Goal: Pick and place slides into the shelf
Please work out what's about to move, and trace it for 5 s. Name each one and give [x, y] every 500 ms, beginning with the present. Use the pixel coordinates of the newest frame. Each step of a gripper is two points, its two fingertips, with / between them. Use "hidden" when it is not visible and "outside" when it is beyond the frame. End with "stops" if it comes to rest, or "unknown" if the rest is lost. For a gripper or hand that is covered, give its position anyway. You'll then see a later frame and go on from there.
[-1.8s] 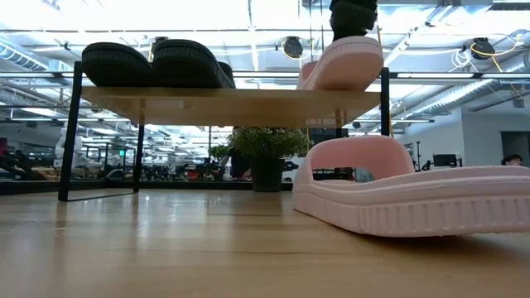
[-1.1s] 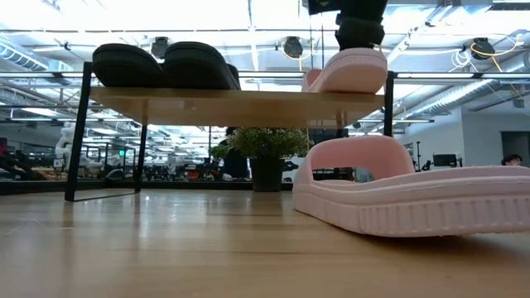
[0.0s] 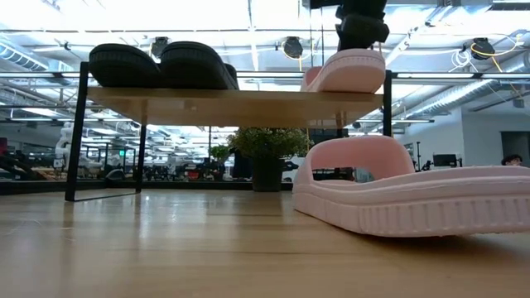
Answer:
robot's right gripper: [337, 75]/[337, 75] [339, 74]/[339, 74] [339, 73]/[338, 73] [339, 74]/[338, 72] [340, 76]/[338, 69] [342, 70]/[338, 62] outside outside [434, 32]/[387, 57] [417, 76]/[388, 85] [437, 75]/[413, 78]

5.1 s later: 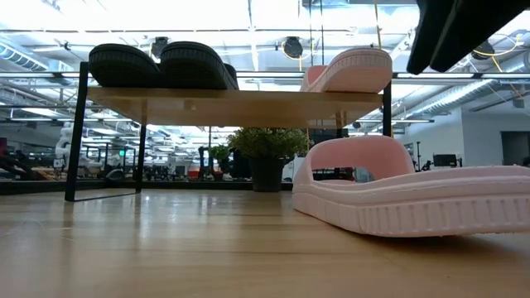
pink slide sandal: [410, 192] [410, 192] [410, 192] [410, 192] [410, 176] [410, 98] hidden hidden hidden [265, 22] [270, 41]
robot's right gripper: [435, 73]/[413, 75] [461, 121]/[440, 116] [404, 135]/[401, 129] [380, 147]/[381, 140] [376, 159]/[378, 155] [396, 96]/[396, 97] outside outside outside [278, 36]/[278, 36] [290, 52]/[290, 52]

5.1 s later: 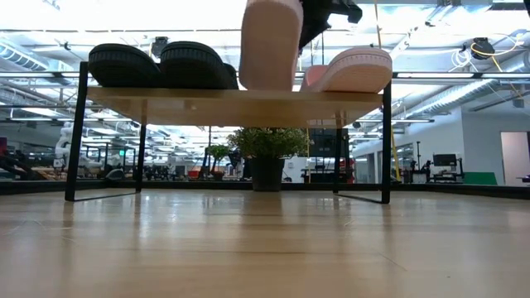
pink slide sandal: [271, 45] [268, 50] [277, 54] [276, 61] [277, 69] [274, 69] [272, 62] [278, 62] [278, 65] [276, 73] [275, 76]
robot's right gripper: [289, 55]/[289, 55] [289, 73]/[289, 73] [295, 75]/[296, 75] [294, 78]/[294, 78] [296, 86]/[297, 86] [293, 83]/[293, 83] [289, 74]/[289, 74] [291, 76]/[291, 76] [289, 77]/[289, 77] [287, 86]/[288, 86] [284, 90]/[291, 89]

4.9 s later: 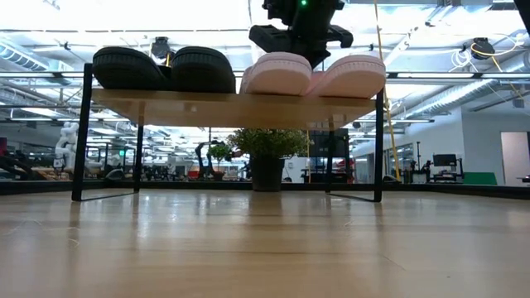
robot's right gripper: [285, 91]/[291, 90] [282, 86]/[291, 86] [280, 82]/[289, 83] [277, 74]/[286, 75] [271, 53]/[280, 56] outside outside outside [423, 67]/[423, 67] [395, 114]/[395, 114] [377, 127]/[377, 127]

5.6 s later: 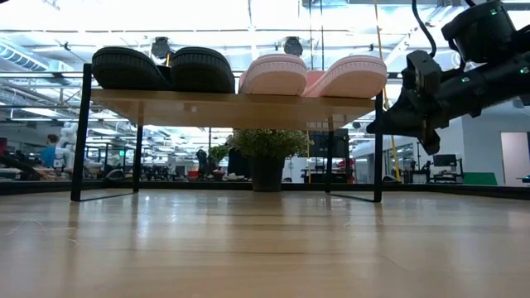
pink slide sandal: [341, 78] [342, 77] [342, 76] [342, 70] stops
pink slide sandal: [272, 75] [272, 74] [272, 74] [267, 70] [265, 67] stops
black slide sandal: [202, 70] [201, 70] [200, 70] [193, 67] stops
black slide sandal: [133, 70] [132, 69] [130, 69] [121, 68] [118, 67] stops
robot's right gripper: [365, 128]/[365, 128] [360, 126]/[360, 126] [363, 123]/[363, 123] [363, 113]/[363, 113] [368, 111]/[368, 111] [373, 120]/[373, 120] [387, 88]/[387, 88] outside outside outside outside

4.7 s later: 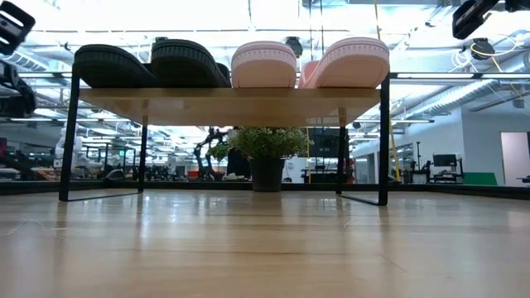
robot's right gripper: outside [441, 11]/[441, 11] [442, 52]/[442, 52] [435, 54]/[435, 54] [435, 30]/[435, 30] [435, 35]/[435, 35] [437, 51]/[437, 51] [435, 61]/[435, 61] stops

